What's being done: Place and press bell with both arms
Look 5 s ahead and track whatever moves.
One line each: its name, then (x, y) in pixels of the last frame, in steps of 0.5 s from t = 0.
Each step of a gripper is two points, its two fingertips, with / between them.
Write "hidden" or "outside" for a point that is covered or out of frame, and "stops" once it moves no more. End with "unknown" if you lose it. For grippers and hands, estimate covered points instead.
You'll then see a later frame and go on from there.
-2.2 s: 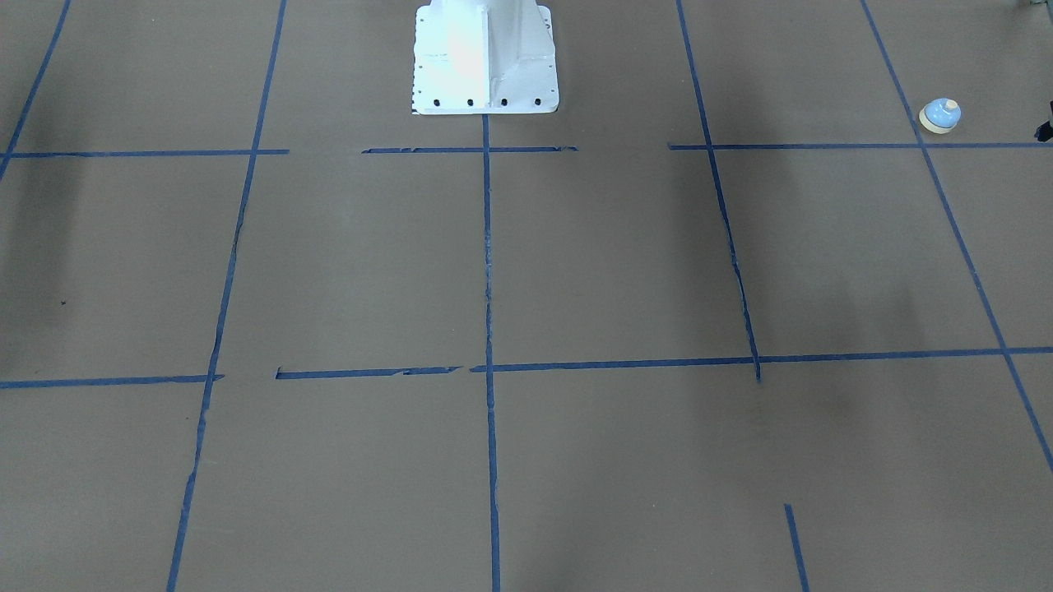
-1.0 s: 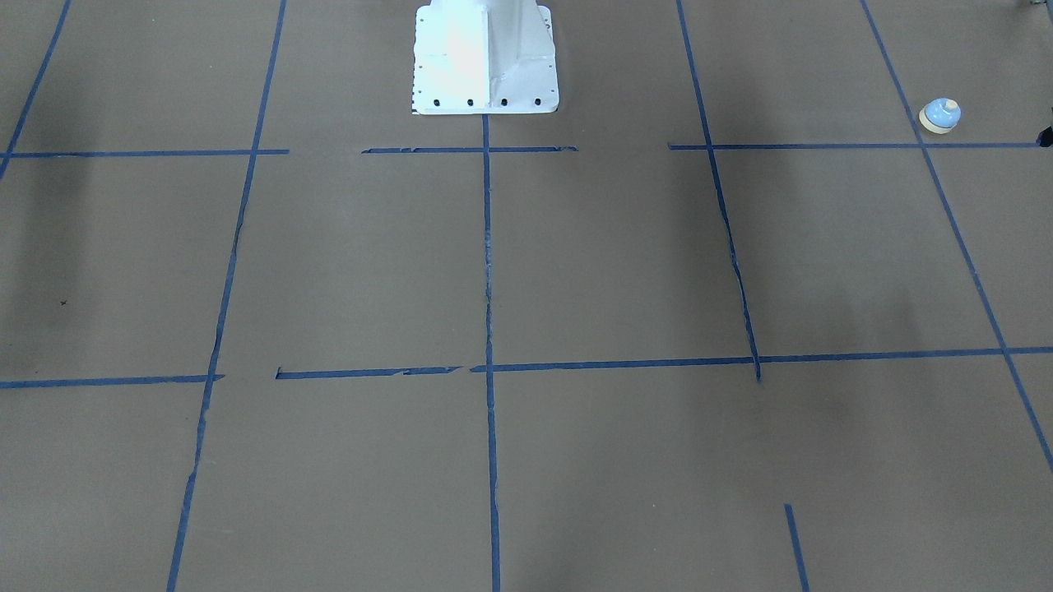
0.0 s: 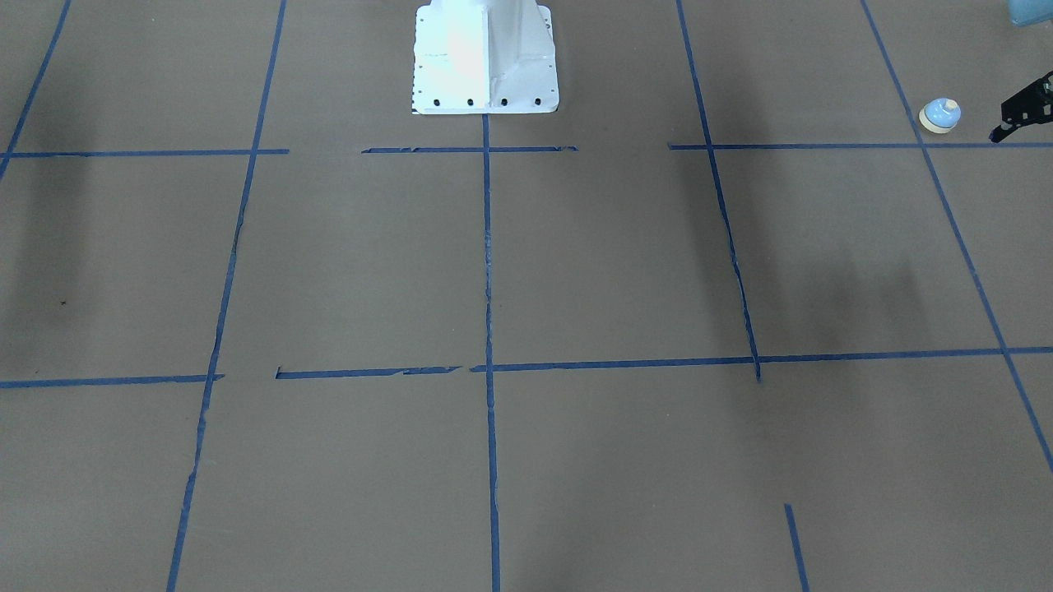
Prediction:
blue and white bell: (939, 115) (939, 115) (939, 115) (939, 115) (939, 115) (939, 115) (932, 116) (888, 123) (774, 154) (641, 192) (537, 275)
robot's left gripper: outside/(997, 138) (1024, 129)/(972, 124) (990, 128)/(944, 128) (969, 122)/(922, 123) (970, 120)/(924, 120) (965, 118)/(919, 117) (953, 118)/(919, 117) (901, 126)/(871, 123) (770, 154)/(741, 147) (649, 191)/(614, 188) (548, 278)/(507, 281)

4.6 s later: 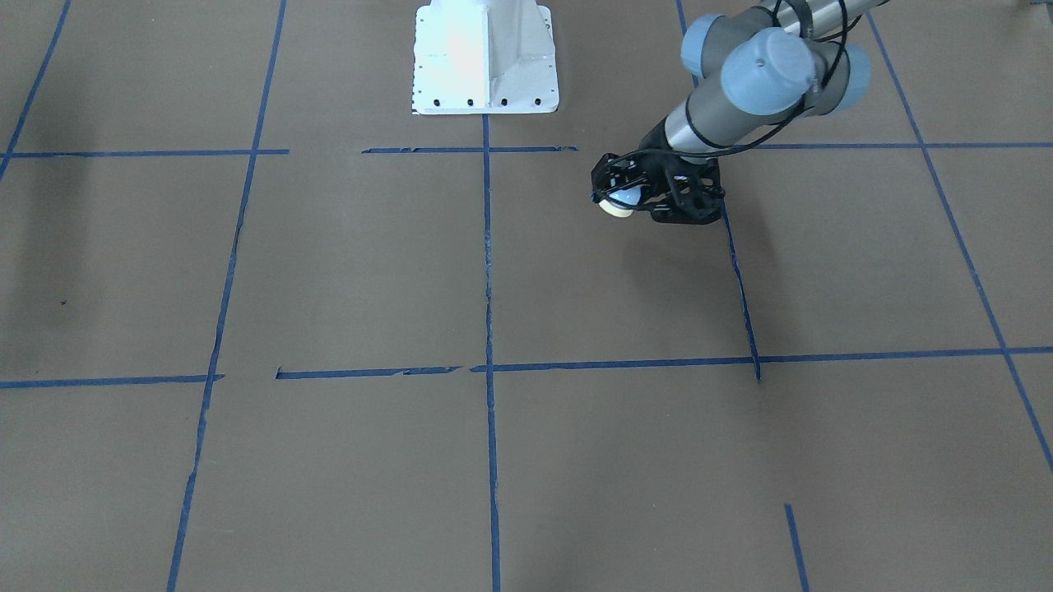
blue and white bell: (620, 197) (522, 289) (493, 319) stops
robot's left gripper: (632, 201)/(595, 199) (537, 290)/(496, 295) (511, 321)/(470, 327) (507, 317)/(466, 325) (509, 315)/(464, 323) (516, 321)/(458, 332) (566, 321)/(504, 329) (687, 271)/(630, 277) (767, 248)/(709, 250) (808, 236)/(751, 237) (818, 220)/(761, 220)
robot's right gripper: outside outside outside outside outside outside (78, 247)/(11, 264) (269, 255)/(207, 266) (433, 275)/(379, 272) (474, 286)/(471, 286) (486, 301)/(486, 301)

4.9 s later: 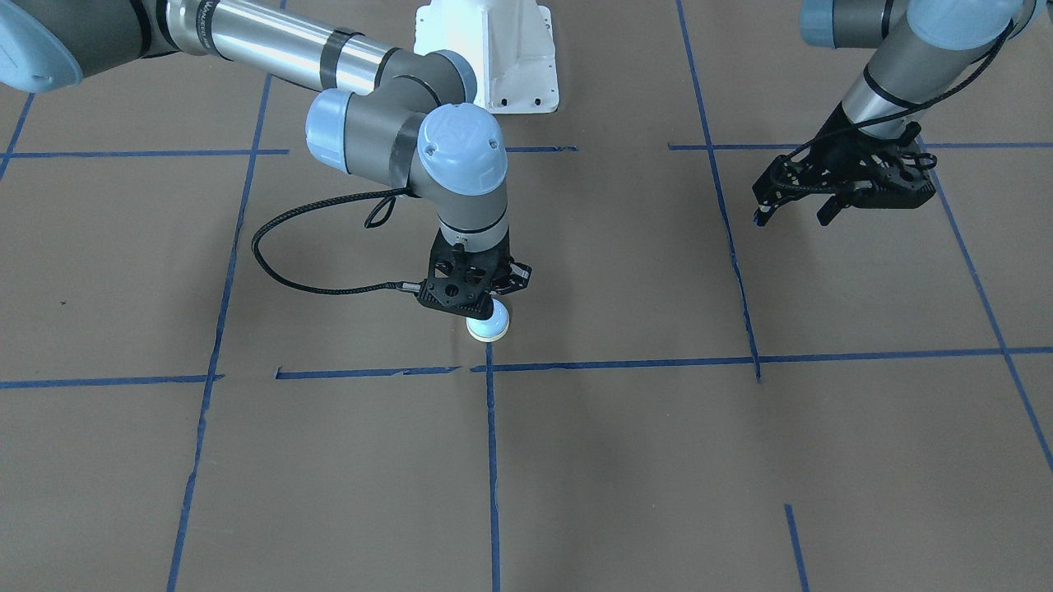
robot's left gripper: (817, 222)/(760, 222) (818, 218)/(760, 218) (820, 216)/(763, 216) (820, 216)/(762, 216) (824, 216)/(766, 216) (889, 221)/(826, 216) (1030, 214)/(958, 202) outside outside stops
robot's right gripper: (487, 296)/(487, 296) (489, 307)/(489, 307) (491, 310)/(491, 310) (495, 305)/(495, 305) (406, 290)/(406, 290) (175, 283)/(172, 283) outside outside outside outside outside

